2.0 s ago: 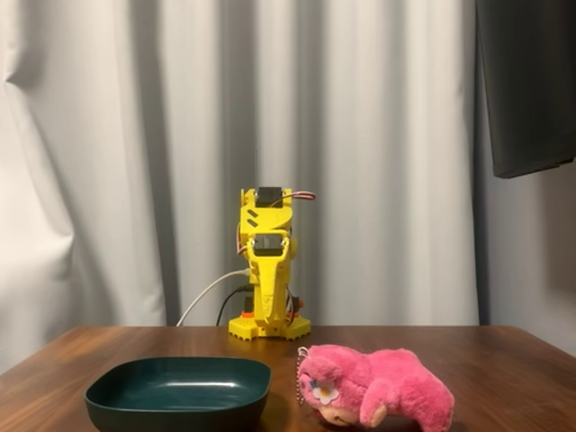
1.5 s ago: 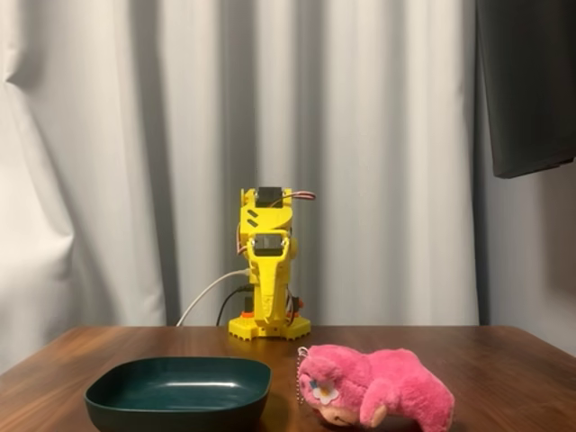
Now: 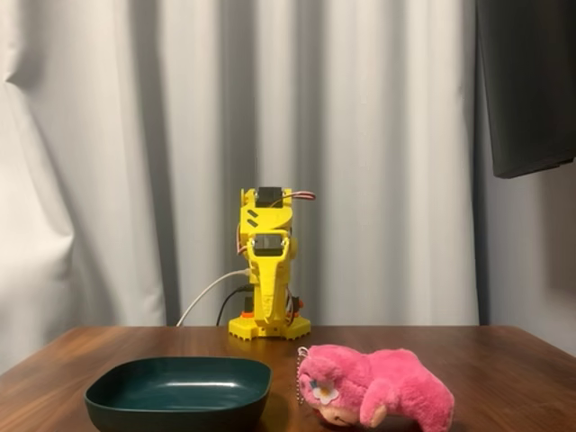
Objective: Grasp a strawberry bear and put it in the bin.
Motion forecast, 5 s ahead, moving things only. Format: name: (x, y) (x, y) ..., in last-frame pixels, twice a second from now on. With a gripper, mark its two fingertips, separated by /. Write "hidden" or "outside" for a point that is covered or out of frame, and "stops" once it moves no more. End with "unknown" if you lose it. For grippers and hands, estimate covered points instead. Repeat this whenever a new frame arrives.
pink plush bear: (375, 387) (375, 387) (375, 387) (375, 387) (375, 387) (375, 387) (375, 387) (375, 387) (374, 388) (367, 384) (357, 293)
yellow robot gripper: (267, 322)/(268, 324) (271, 321)/(271, 324) (282, 275)/(280, 280) (328, 287)/(321, 293) (367, 283)/(339, 301) (352, 314)/(326, 331) (387, 346)/(350, 354) (393, 369)/(355, 370) (379, 387)/(347, 382) (365, 382)/(353, 383) (352, 288)/(346, 291)

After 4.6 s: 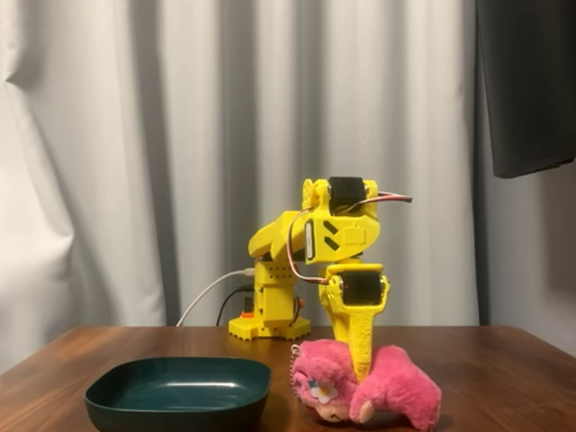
pink plush bear: (365, 383) (356, 271) (308, 237) (270, 222) (244, 239) (218, 255) (192, 292) (168, 353) (168, 378) stops
dark green shallow bin: (179, 395) (179, 395) (179, 395) (179, 395) (179, 395) (179, 395) (179, 395) (174, 396) (167, 397) stops
yellow robot gripper: (362, 380)/(355, 382) (350, 265)/(344, 268) (298, 226)/(296, 234) (256, 210)/(258, 221) (229, 226)/(233, 238) (201, 243)/(209, 255) (183, 247)/(199, 269) (179, 252)/(199, 278) (215, 265)/(222, 273) (272, 270)/(272, 273) (263, 313)/(264, 318)

